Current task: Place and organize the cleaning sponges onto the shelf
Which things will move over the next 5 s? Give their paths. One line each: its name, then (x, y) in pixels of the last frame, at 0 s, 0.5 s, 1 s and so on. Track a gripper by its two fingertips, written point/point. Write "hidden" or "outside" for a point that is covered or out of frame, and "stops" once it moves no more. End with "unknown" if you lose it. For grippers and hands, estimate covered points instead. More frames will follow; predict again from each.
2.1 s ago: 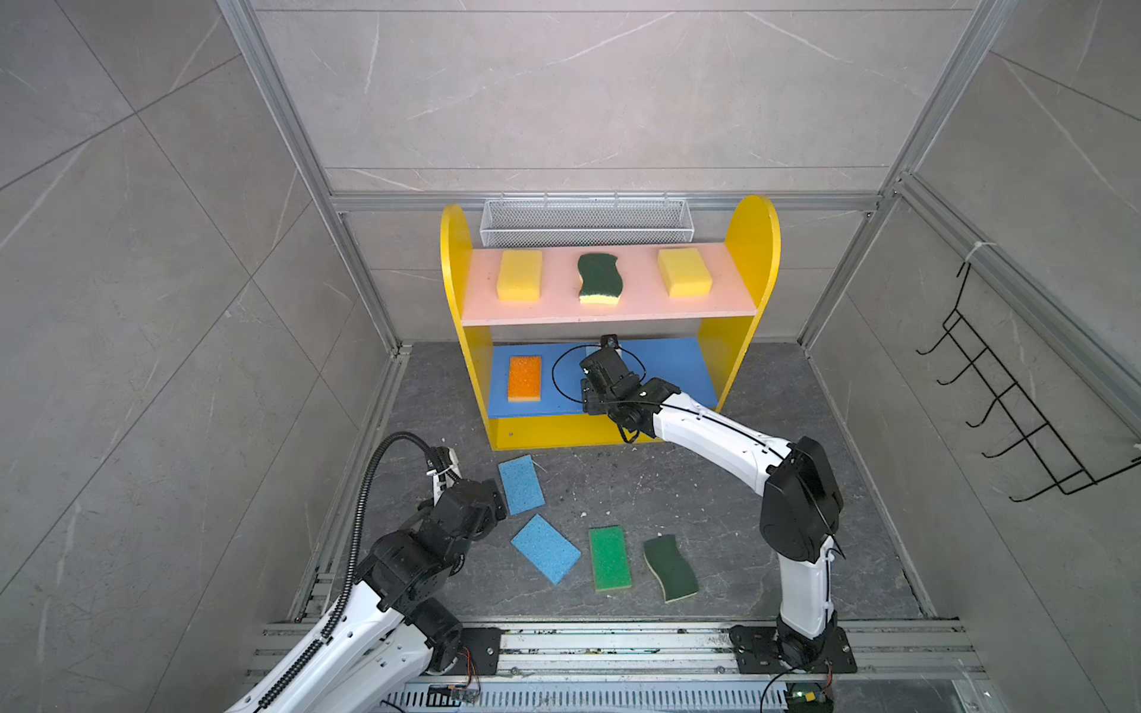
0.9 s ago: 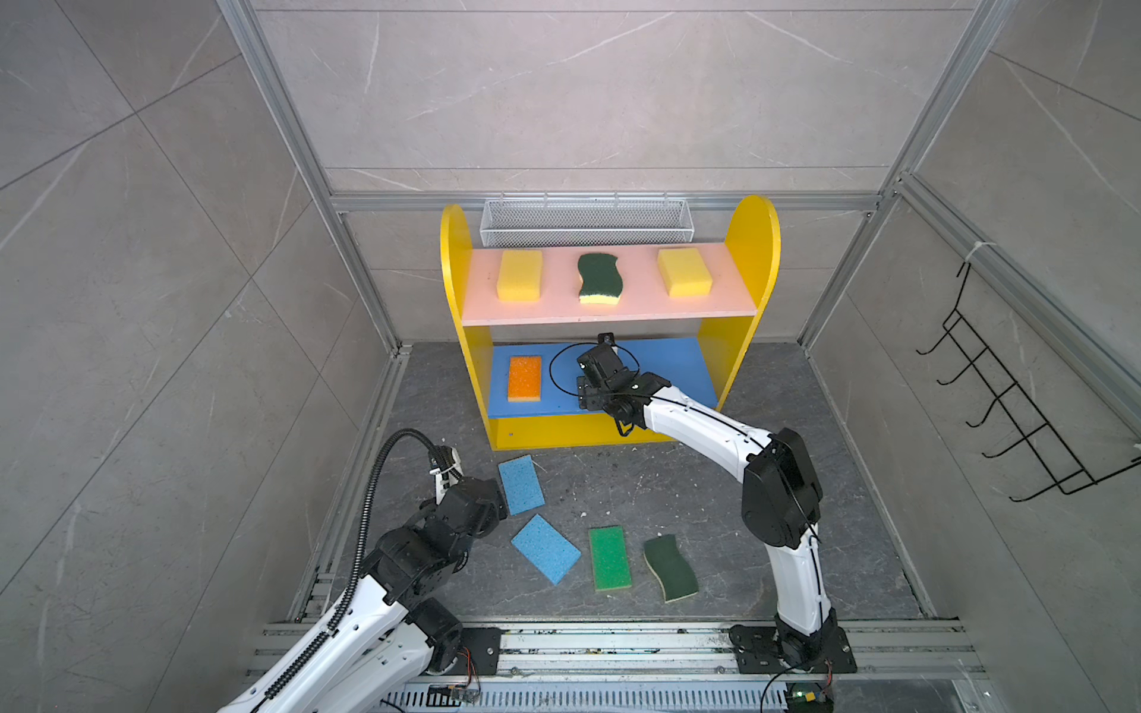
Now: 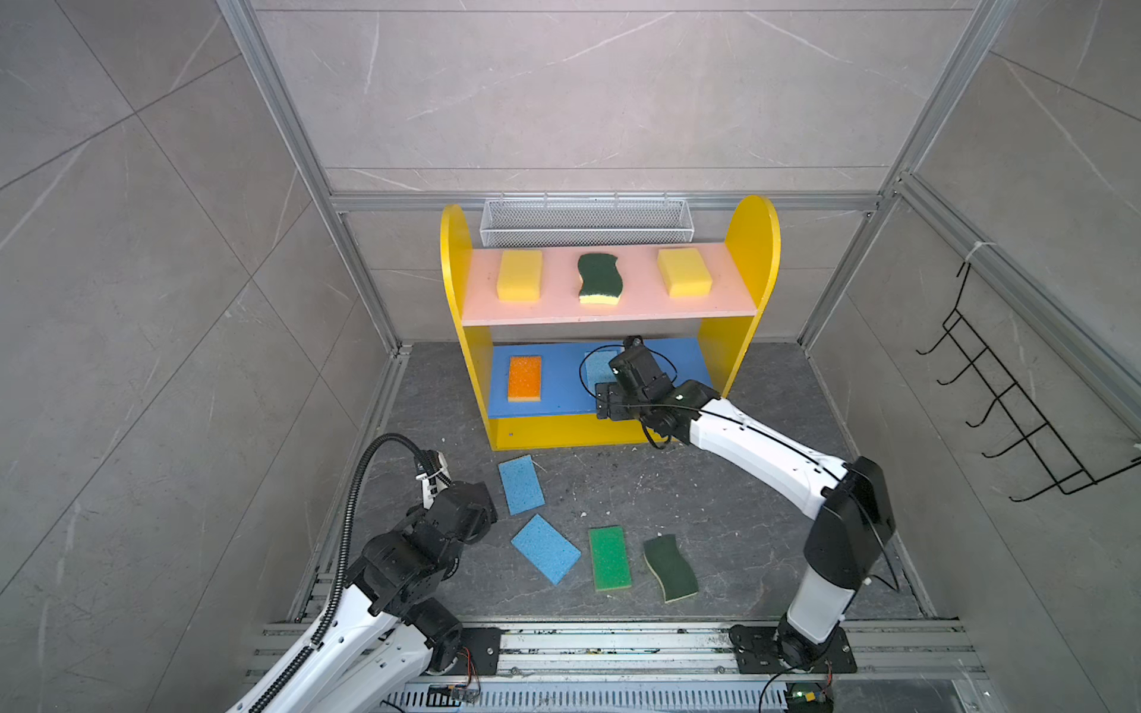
bright green sponge: (610, 558) (610, 558) (610, 558) (610, 558) (610, 558) (611, 554) (614, 546) (635, 522) (659, 459) (676, 408) (686, 385)
robot's left gripper: (440, 504)/(483, 488) (446, 515)/(487, 499) (509, 518)/(552, 512) (578, 545)/(622, 540) (593, 570)/(637, 564) (597, 574)/(643, 568) (591, 582)/(631, 575) (605, 560)/(641, 559) (628, 484)/(664, 486) (656, 431)/(691, 432) (663, 404)/(696, 402)
robot's right gripper: (601, 395)/(646, 391) (640, 444)/(687, 441) (696, 472)/(742, 480) (711, 479)/(753, 499) (712, 485)/(753, 506) stops

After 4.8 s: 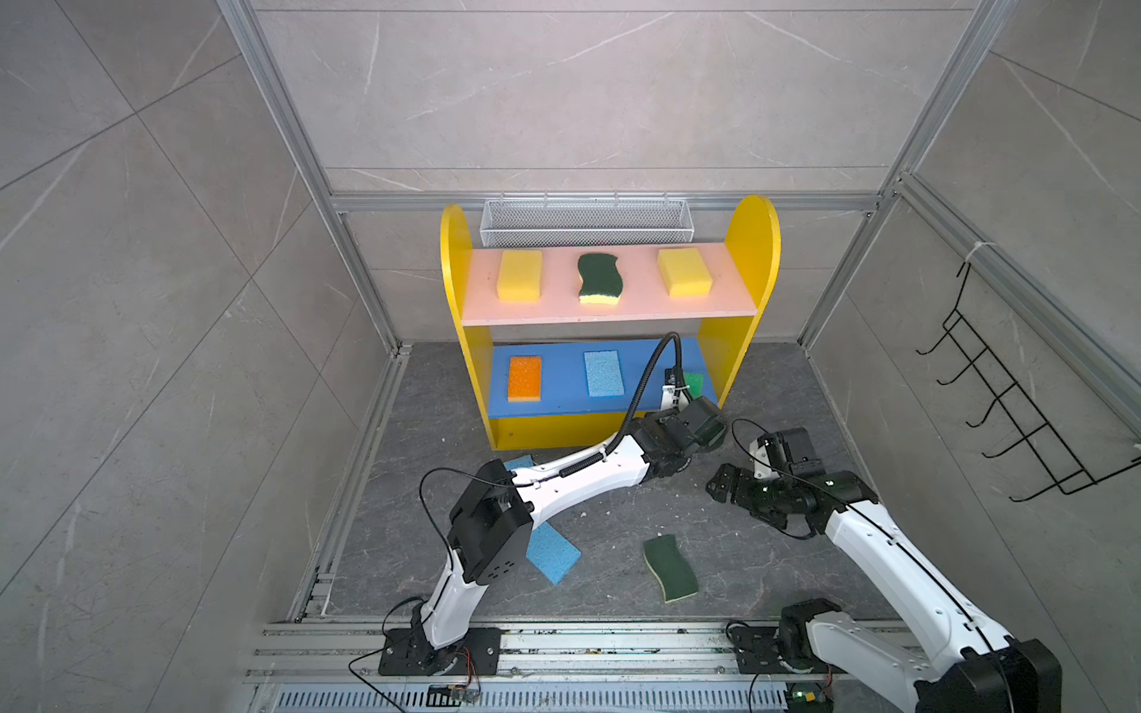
bright green sponge: (688, 394) (683, 371) (686, 362) (683, 359) (680, 359) (678, 366) stops
robot's left gripper: (663, 419)/(696, 419) (665, 398)/(697, 395) (668, 386)/(700, 382) (664, 384)/(695, 379) (665, 387)/(695, 381) (661, 390)/(693, 382) (658, 387)/(693, 378) (658, 390)/(692, 382) stops

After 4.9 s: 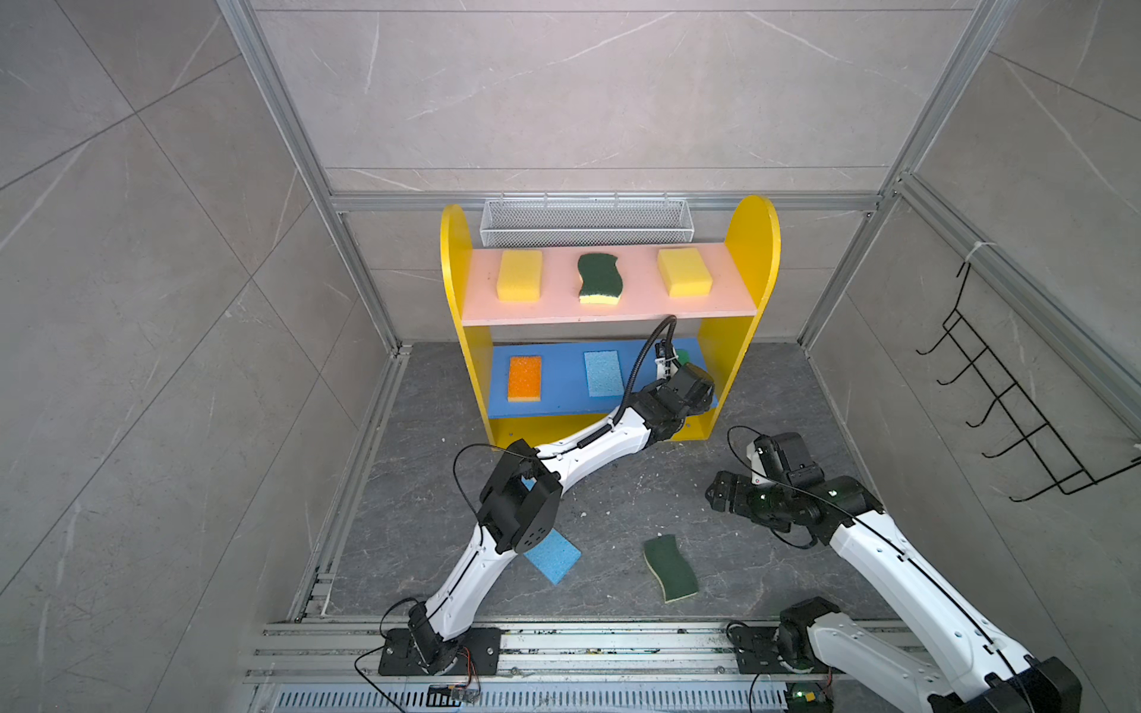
dark green wavy sponge: (670, 567) (670, 567) (670, 567) (670, 567) (670, 567) (670, 567) (670, 567) (670, 567) (669, 564) (667, 560) (653, 539)
robot's left gripper: (664, 391)/(699, 385) (639, 398)/(677, 395) (571, 447)/(611, 447) (512, 498)/(552, 490) (499, 516)/(539, 506) (494, 522)/(533, 510) (493, 525)/(532, 513) stops
robot's right gripper: (707, 494)/(751, 509) (709, 492)/(754, 506) (712, 488)/(757, 504) (709, 502)/(754, 519) (692, 521)/(739, 531) (677, 559)/(723, 559) (662, 590)/(709, 579) (654, 597)/(699, 584) (660, 596)/(698, 585) (663, 591)/(692, 582) (645, 558)/(674, 552)

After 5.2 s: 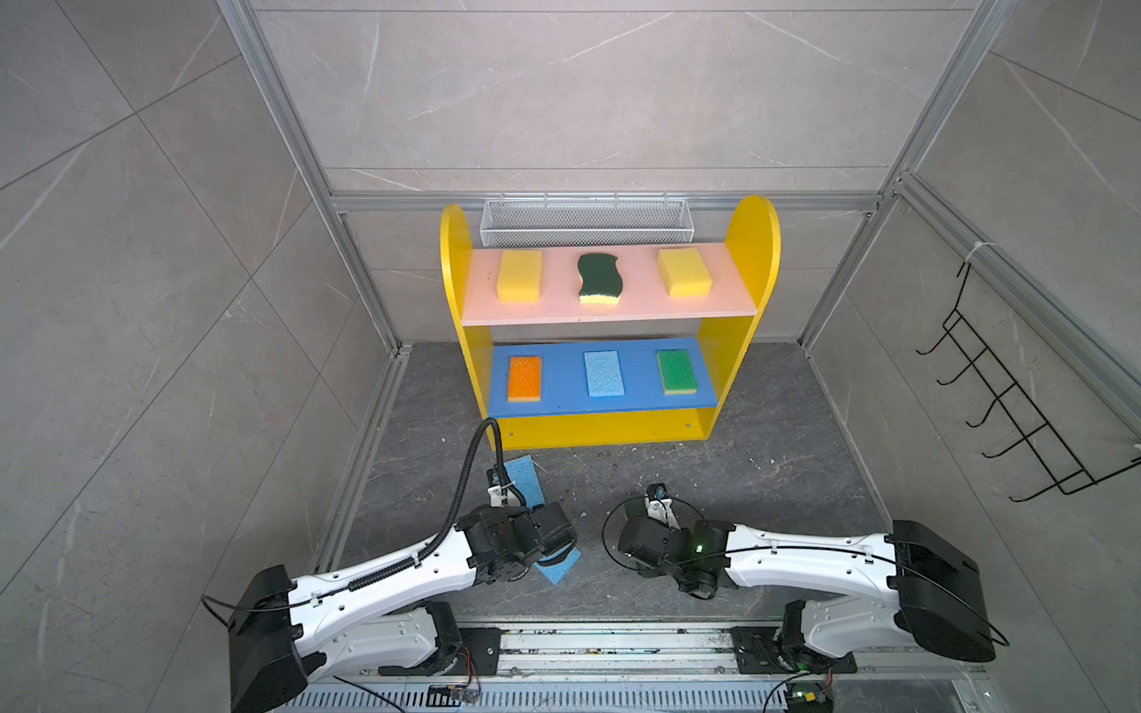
dark green wavy sponge: (645, 528) (628, 502) (610, 476) (599, 453) (597, 439) (595, 429) hidden hidden hidden (597, 421) (597, 421)
robot's left gripper: (496, 531)/(536, 518) (488, 530)/(527, 516) (484, 529)/(524, 515) (477, 530)/(516, 516) stops
robot's right gripper: (638, 547)/(668, 542) (622, 522)/(651, 520) (603, 498)/(631, 496) (591, 473)/(618, 472) (588, 452)/(615, 451) (587, 442)/(613, 442) (585, 431)/(611, 432) (586, 427)/(613, 428) (585, 424)/(614, 426) (593, 437)/(624, 437) (615, 480)/(642, 479)

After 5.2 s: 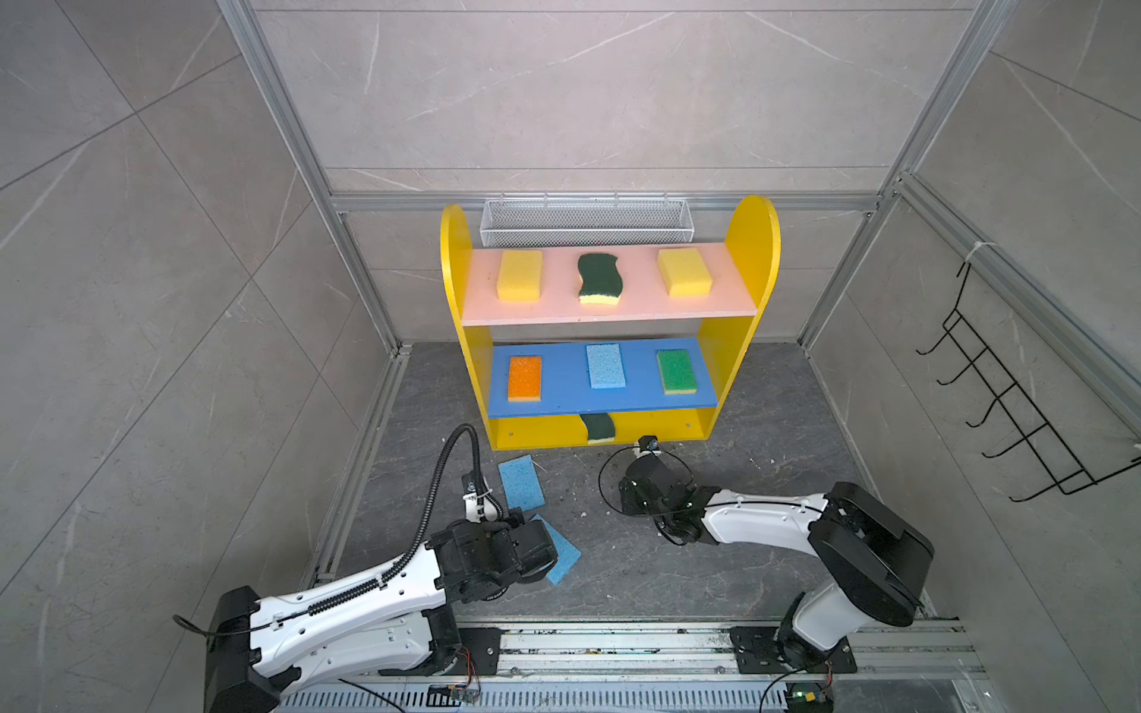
robot's right gripper: (619, 486)/(637, 485) (610, 488)/(611, 488) (610, 489)/(611, 489) (605, 473)/(606, 474) (601, 460)/(601, 461) (588, 461)/(588, 462) (596, 456)/(597, 457) (597, 450)/(598, 451) (594, 446)/(594, 447) (590, 442)/(590, 443) (598, 446)/(598, 447)

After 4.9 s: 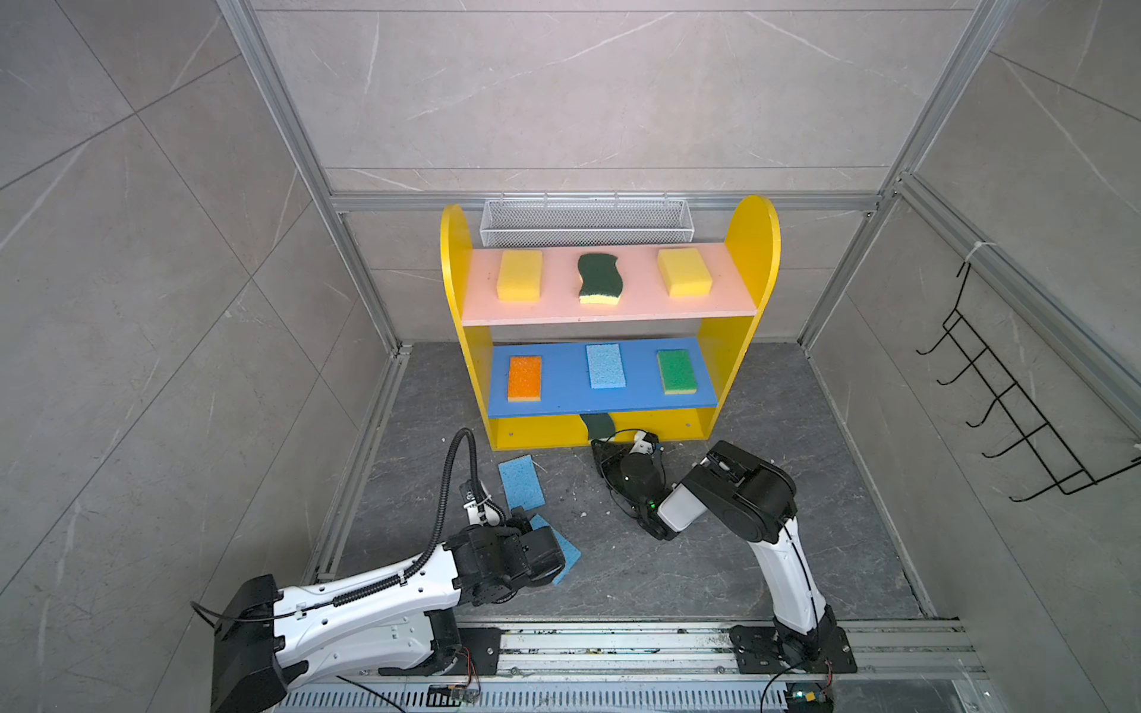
robot's right gripper: (594, 442)/(594, 444) (601, 449)/(602, 450) (597, 444)/(597, 445) (594, 441)/(594, 442) (591, 438)/(592, 439) (590, 436)/(590, 437) (592, 434)/(592, 435) (597, 435)/(597, 436) (605, 464)/(608, 467) (623, 460)/(640, 466) (657, 471)/(689, 476)

